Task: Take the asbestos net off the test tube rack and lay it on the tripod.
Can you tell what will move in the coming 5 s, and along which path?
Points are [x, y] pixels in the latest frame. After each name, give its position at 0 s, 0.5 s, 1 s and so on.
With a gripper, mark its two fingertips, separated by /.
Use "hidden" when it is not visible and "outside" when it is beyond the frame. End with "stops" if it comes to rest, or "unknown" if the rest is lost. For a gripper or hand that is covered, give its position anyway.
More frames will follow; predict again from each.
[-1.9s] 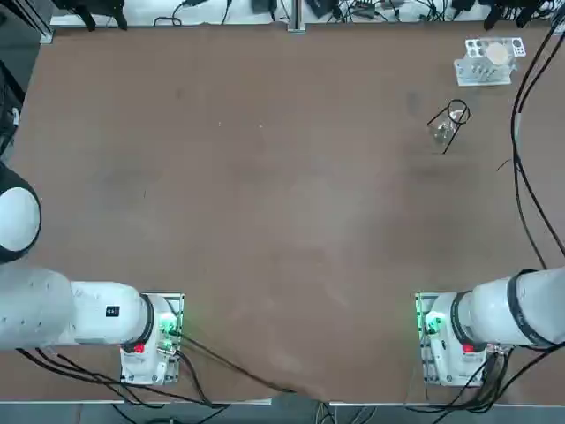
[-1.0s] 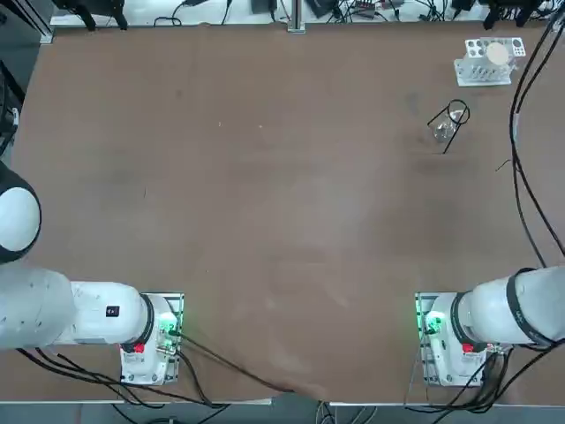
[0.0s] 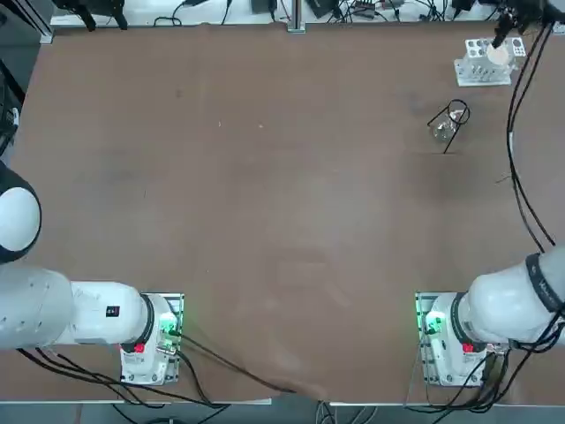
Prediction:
square wire gauze net with white disc: [498, 54] [498, 54] [498, 54] [498, 54] [498, 54] [498, 54] [498, 54] [497, 53] [500, 51] [512, 48] [522, 45]
right gripper: [495, 46]/[521, 33] [511, 49]/[525, 34] [517, 56]/[524, 39] [509, 62]/[513, 43] [503, 64]/[506, 45] [497, 64]/[499, 46] [496, 62]/[498, 47] [497, 59]/[498, 49] [500, 56]/[501, 50] [512, 53]/[513, 46] [522, 50]/[523, 44]

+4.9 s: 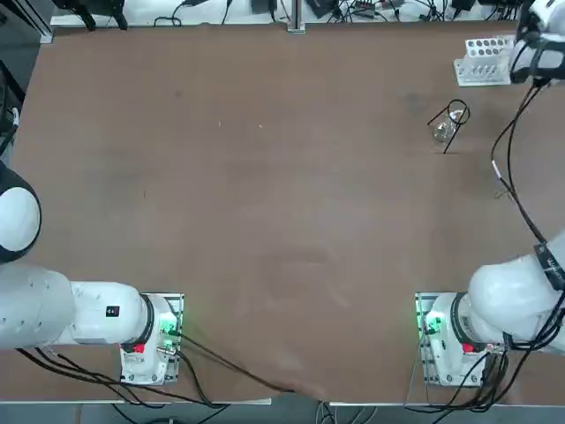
square wire gauze net with white disc: [521, 46] [527, 44] [528, 42] [520, 41] hidden [467, 94] [471, 103] [466, 105] [465, 108] [464, 112] [463, 115]
right gripper: [521, 50]/[522, 44] [527, 49]/[528, 43] [526, 47]/[528, 41] [497, 51]/[499, 45] [464, 65]/[466, 60] [454, 88]/[456, 83] [457, 99]/[459, 94] [454, 101]/[456, 96] [452, 104]/[454, 99] [451, 108]/[453, 103] [450, 112]/[452, 107]

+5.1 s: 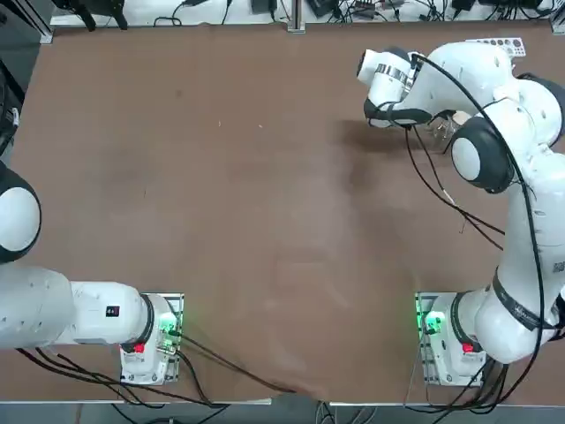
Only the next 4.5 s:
right gripper: [450, 113]/[452, 108] [448, 116]/[453, 107] [441, 120]/[454, 101] [431, 99]/[450, 78] [438, 66]/[460, 49] [444, 39]/[475, 28] [450, 19]/[484, 16] [460, 27]/[493, 24] [470, 35]/[502, 32] [477, 42]/[509, 38]

